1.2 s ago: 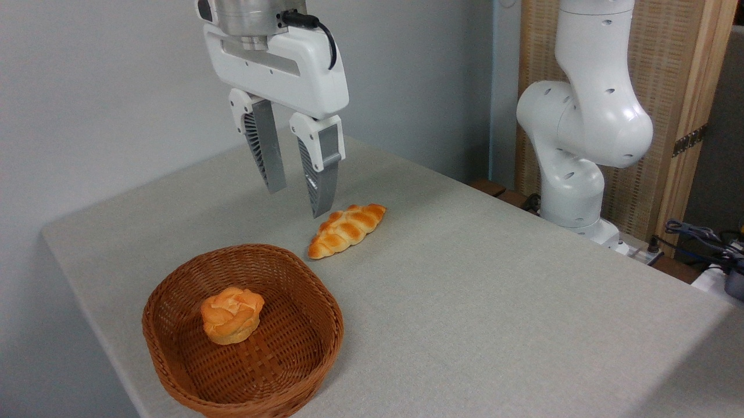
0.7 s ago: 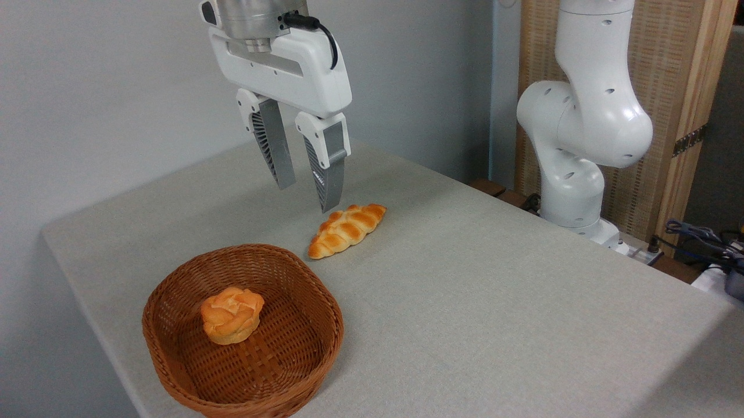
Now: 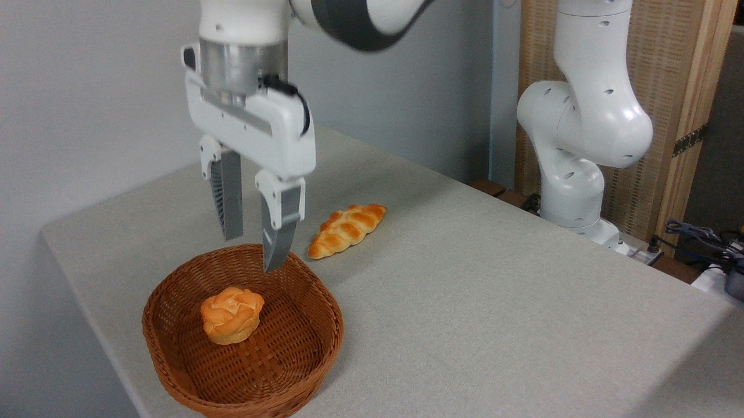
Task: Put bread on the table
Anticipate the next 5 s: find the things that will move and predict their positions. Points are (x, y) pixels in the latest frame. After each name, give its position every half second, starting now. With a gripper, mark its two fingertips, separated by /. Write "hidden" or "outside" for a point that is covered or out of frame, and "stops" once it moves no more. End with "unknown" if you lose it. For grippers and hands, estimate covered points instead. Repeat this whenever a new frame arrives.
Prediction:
round knotted bread roll: (231, 315) (230, 315) (229, 315) (227, 313) (227, 313) (241, 289) (307, 246) (374, 255) (394, 278) (401, 297) (401, 297)
robot gripper: (233, 239)/(270, 272) (228, 262)/(261, 293) (223, 284)/(252, 314) (219, 301)/(245, 330) (223, 304)/(239, 322) (237, 279)/(248, 290) (305, 235)/(312, 245) (372, 247)/(378, 256) (384, 248)/(398, 269) (372, 236)/(397, 268) (317, 199)/(352, 229)

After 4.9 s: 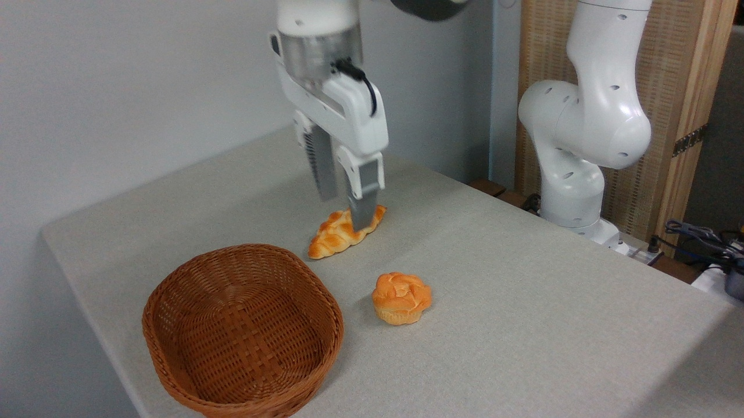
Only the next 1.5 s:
robot gripper: (328, 200)/(362, 230) (272, 199)/(312, 226) (264, 195)/(302, 221) (267, 199)/(306, 223)

